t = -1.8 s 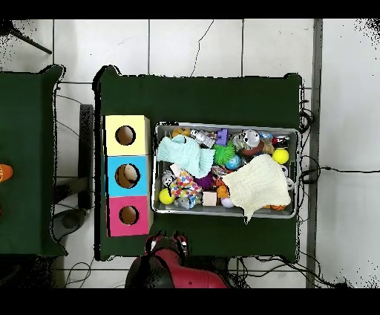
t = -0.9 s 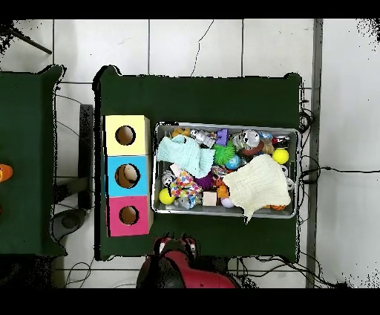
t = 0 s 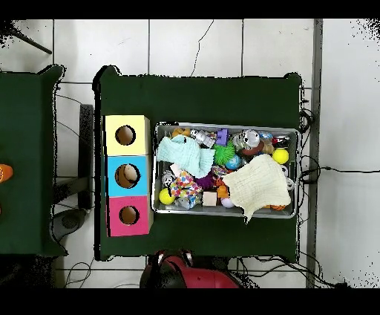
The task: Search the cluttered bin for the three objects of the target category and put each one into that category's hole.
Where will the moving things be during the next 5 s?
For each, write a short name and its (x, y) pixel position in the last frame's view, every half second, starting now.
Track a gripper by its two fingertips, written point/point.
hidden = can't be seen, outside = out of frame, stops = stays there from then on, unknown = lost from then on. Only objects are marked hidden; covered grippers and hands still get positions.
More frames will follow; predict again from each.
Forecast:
gripper: (171, 249)/(182, 248) (167, 254)/(178, 253) (167, 251)/(178, 250) (168, 249)/(179, 247) (165, 252)/(176, 250) (163, 252)/(174, 250) (164, 245)/(175, 243) (166, 236)/(177, 234) (167, 226)/(177, 225) (167, 219)/(178, 218) (168, 215)/(178, 213)

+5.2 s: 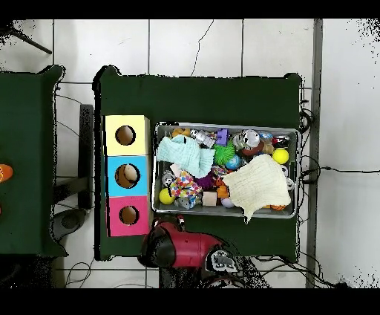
gripper: (168, 216)/(179, 215) (167, 234)/(179, 233) (168, 230)/(180, 229) (171, 223)/(183, 223) (173, 213)/(185, 212) (174, 199)/(186, 199) (174, 189)/(186, 189) (175, 187)/(186, 187) (173, 188)/(184, 188) (172, 190)/(183, 190) (176, 190)/(178, 190)

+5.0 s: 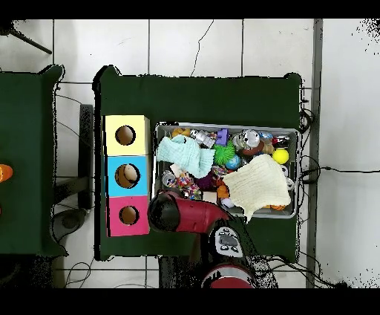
polka-dot cloth: (186, 186) (186, 186) (185, 182) (183, 178) (179, 177) (172, 180) (166, 182) (157, 184) (149, 183) (144, 180) (139, 175)
gripper: (176, 190)/(178, 190) (176, 191)/(176, 191) (176, 187)/(176, 187) (176, 185)/(176, 185) (172, 183)/(172, 183) (162, 188)/(162, 188) (155, 190)/(155, 190) (147, 193)/(147, 193) (138, 193)/(138, 193) (132, 184)/(132, 184) (127, 179)/(127, 179)

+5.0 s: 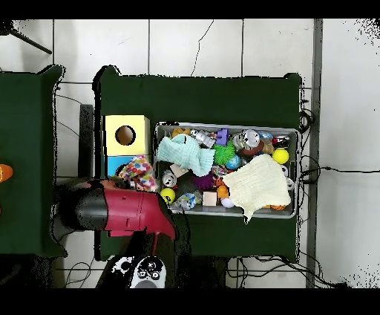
polka-dot cloth: (139, 175) (136, 163) (132, 141) (135, 127) (143, 125) (147, 121) (143, 124) (131, 122) (135, 119) (144, 119) (138, 117)
gripper: (127, 179)/(127, 179) (124, 173)/(124, 173) (120, 151)/(120, 151) (123, 136)/(123, 136) (132, 134)/(132, 134) (137, 131)/(137, 131) (133, 135)/(133, 135) (117, 134)/(117, 134) (121, 126)/(121, 126) (138, 124)/(138, 124) (131, 119)/(131, 119)

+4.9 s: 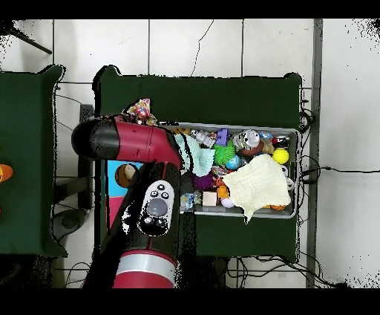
polka-dot cloth: (140, 116) (121, 120) (122, 125) (131, 128) (132, 133) (129, 133) (127, 131) stops
gripper: (132, 119)/(132, 119) (118, 123)/(118, 123) (121, 128)/(121, 128) (126, 131)/(126, 131) (132, 132)/(132, 132) (131, 130)/(131, 130) (129, 126)/(129, 126) stops

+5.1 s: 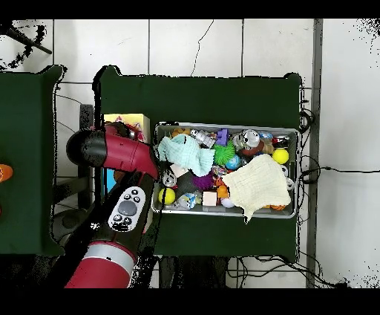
polka-dot cloth: (125, 131) (125, 131) (125, 132) (126, 133) (127, 133) (127, 134) (128, 135) (128, 136) (127, 138) stops
gripper: (129, 126)/(130, 126) (129, 126)/(130, 126) (130, 127)/(131, 127) (131, 131)/(134, 132) (130, 132)/(135, 134) (127, 133)/(135, 135) (125, 133)/(134, 135) (123, 134)/(133, 137) (122, 136)/(132, 139) stops

